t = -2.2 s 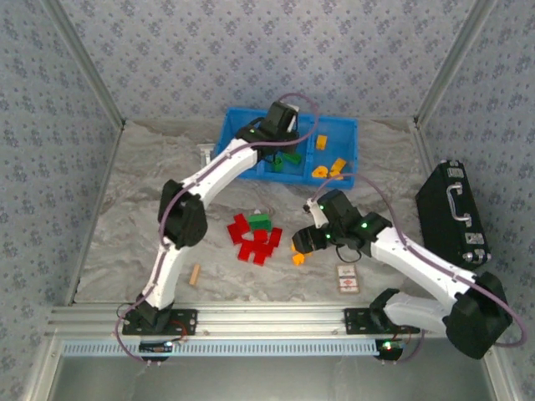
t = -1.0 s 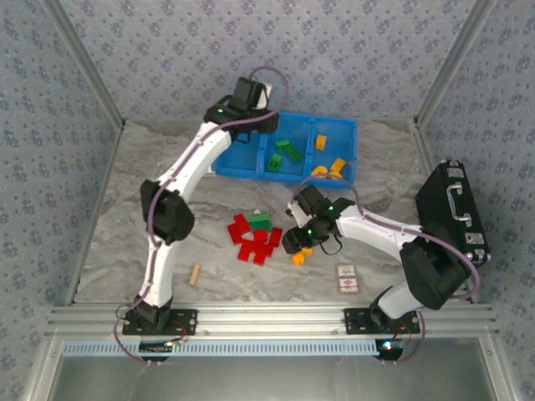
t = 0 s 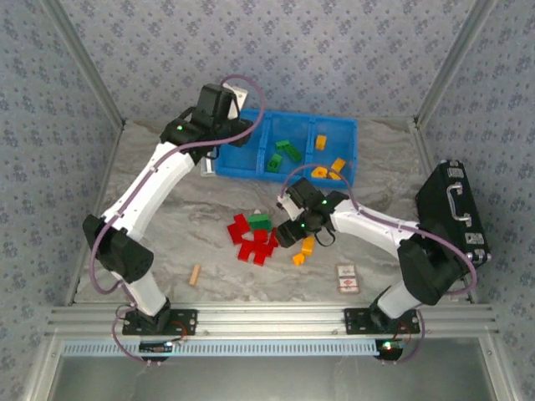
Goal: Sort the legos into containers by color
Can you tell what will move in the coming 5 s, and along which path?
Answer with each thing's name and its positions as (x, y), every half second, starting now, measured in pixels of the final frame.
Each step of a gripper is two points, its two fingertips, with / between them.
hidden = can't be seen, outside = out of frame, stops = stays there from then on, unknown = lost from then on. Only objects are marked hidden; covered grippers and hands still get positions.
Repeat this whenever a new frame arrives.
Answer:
robot's left gripper: (229, 122)/(246, 127) (219, 121)/(238, 126) (209, 133)/(228, 139) (207, 137)/(225, 143) (206, 138)/(224, 144) (187, 165)/(214, 176) (198, 189)/(224, 205) (211, 191)/(235, 209) (272, 226)/(287, 252) (296, 249)/(307, 273) (299, 258)/(308, 276)
robot's right gripper: (282, 239)/(299, 228) (280, 241)/(297, 230) (278, 243)/(291, 234) (280, 250)/(294, 240) (286, 248)/(294, 242) (290, 212)/(297, 208) (309, 167)/(317, 166) (319, 159)/(331, 158) (318, 155)/(336, 154) (327, 152)/(347, 151) (339, 154)/(359, 154)

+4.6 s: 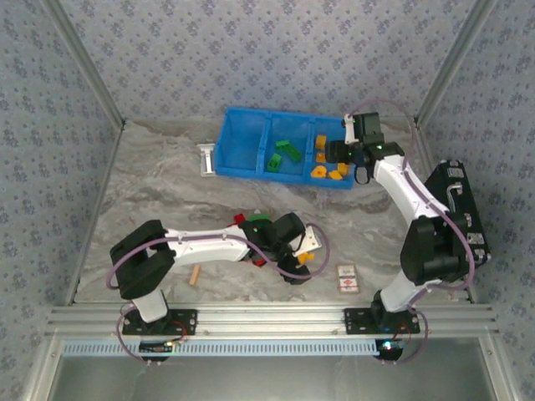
small yellow lego brick: (299, 259) hidden hidden hidden hidden hidden hidden hidden (332, 155) stops
robot's left gripper: (296, 252)/(306, 275) (300, 259)/(308, 277) (303, 264)/(306, 271) (316, 214)/(319, 219) (339, 175)/(342, 179) (327, 161)/(337, 173) (313, 128)/(325, 141) (278, 112)/(293, 131) (213, 143)/(237, 167) (185, 159)/(212, 182) (180, 165)/(208, 186)
robot's right gripper: (331, 152)/(350, 151) (340, 154)/(361, 154) (344, 163)/(368, 162) (355, 173)/(380, 174) (362, 181)/(385, 187) (356, 183)/(378, 188) (317, 227)/(340, 228) (305, 252)/(329, 251) (301, 257)/(325, 257) (297, 249)/(317, 247) (305, 249)/(314, 248)

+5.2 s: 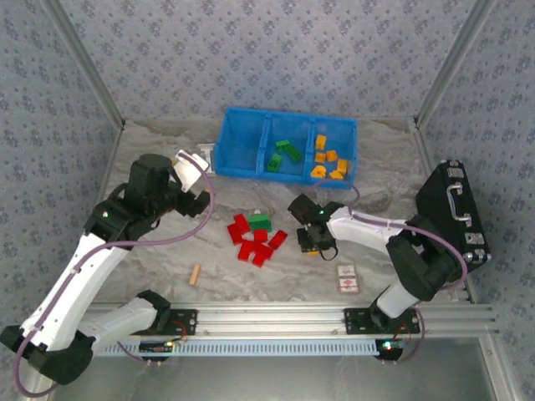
rounded yellow lego brick: (312, 246) hidden hidden hidden (324, 163) hidden (322, 165) stops
robot's left gripper: (179, 168)/(207, 189) (178, 174)/(205, 194) (179, 176)/(208, 196) (179, 179)/(208, 198) (186, 188)/(214, 206) (200, 191)/(226, 207) (202, 191)/(227, 208) (200, 188)/(226, 204) (196, 187)/(222, 204) stops
robot's right gripper: (308, 246)/(316, 245) (322, 190)/(331, 190) (323, 153)/(332, 154) (321, 145)/(333, 146) (316, 146)/(334, 145) (288, 197)/(307, 191) (275, 225)/(294, 220) (274, 237)/(297, 235) (269, 236)/(291, 235) (272, 238)/(291, 238) (280, 238)/(290, 238)

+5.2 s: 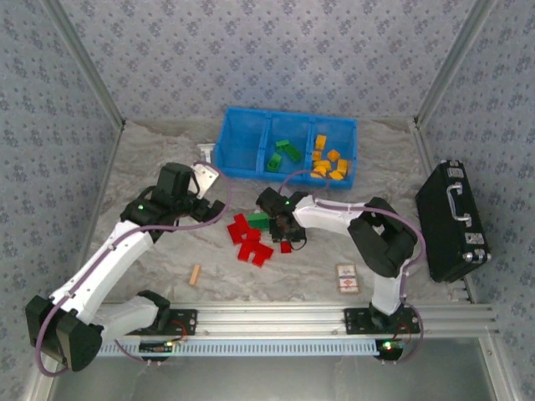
long red lego brick: (285, 244) (269, 203) (253, 161) (245, 152) stops
robot's left gripper: (193, 185)/(220, 203) (184, 182)/(213, 199) (170, 180)/(201, 194) (172, 181)/(202, 195) (187, 189)/(215, 205) (224, 206)/(241, 224) (257, 199)/(267, 219) (263, 201)/(271, 218) (260, 207)/(267, 223) (258, 212)/(263, 222) (260, 213)/(262, 218)
robot's right gripper: (280, 238)/(289, 238) (265, 186)/(273, 186) (247, 148)/(254, 148) (241, 140)/(255, 139) (245, 151)/(263, 145) (276, 168)/(295, 161) (290, 182)/(307, 176) (301, 182)/(318, 178) (303, 181)/(321, 177) stops

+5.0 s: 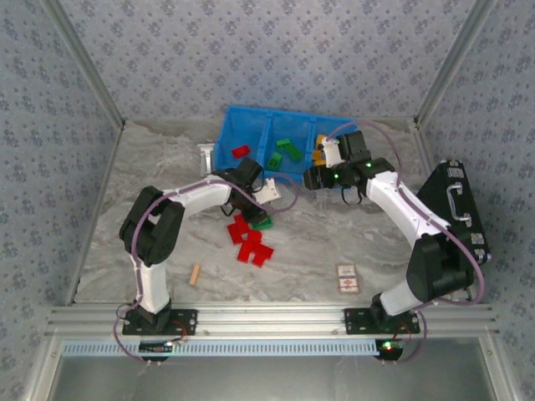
long green lego brick: (262, 224) (277, 191) (277, 202) (282, 206) (283, 206) (283, 205) hidden hidden (293, 154) (293, 150) (293, 148)
robot's left gripper: (260, 213)/(262, 218) (272, 179)/(275, 185) (273, 191)/(278, 198) (270, 194)/(277, 205) (278, 200)/(285, 217) (281, 201)/(286, 217) (282, 206)/(285, 212) (290, 164)/(294, 171) (287, 154)/(292, 162) (281, 149)/(290, 164) (267, 165)/(276, 182)
robot's right gripper: (307, 179)/(325, 176) (312, 178)/(330, 176) (314, 183)/(332, 180) (314, 183)/(332, 180) (315, 183)/(333, 180) (317, 182)/(336, 180) (318, 183)/(337, 181) (328, 183)/(349, 182) (330, 187)/(351, 186) (329, 190)/(349, 190) (328, 190)/(347, 190)

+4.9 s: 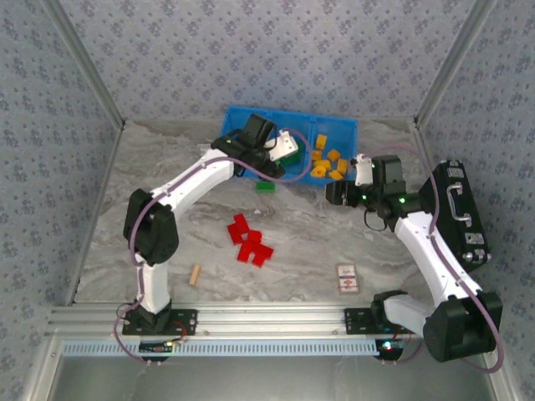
long red lego brick: hidden (241, 151) (242, 147) (244, 142) (245, 141) (245, 141) hidden (245, 141) hidden hidden hidden
long green lego brick: (266, 186) hidden hidden hidden hidden hidden hidden hidden (289, 161) stops
robot's left gripper: (269, 153)/(279, 170) (263, 184)/(271, 200) (263, 180)/(272, 198) (262, 177)/(270, 194) (262, 182)/(269, 194) (264, 187)/(267, 193) (265, 176)/(269, 182) (285, 136)/(292, 146) (278, 138)/(291, 153) (225, 109)/(247, 126) (185, 159)/(212, 178)
robot's right gripper: (328, 190)/(348, 190) (328, 193)/(347, 192) (328, 193)/(347, 193) (327, 193)/(347, 192) (326, 194)/(346, 193) (326, 194)/(346, 193) (326, 194)/(346, 194) (326, 193)/(346, 193) (326, 191)/(346, 191) (302, 171)/(324, 171) (292, 149)/(315, 149)

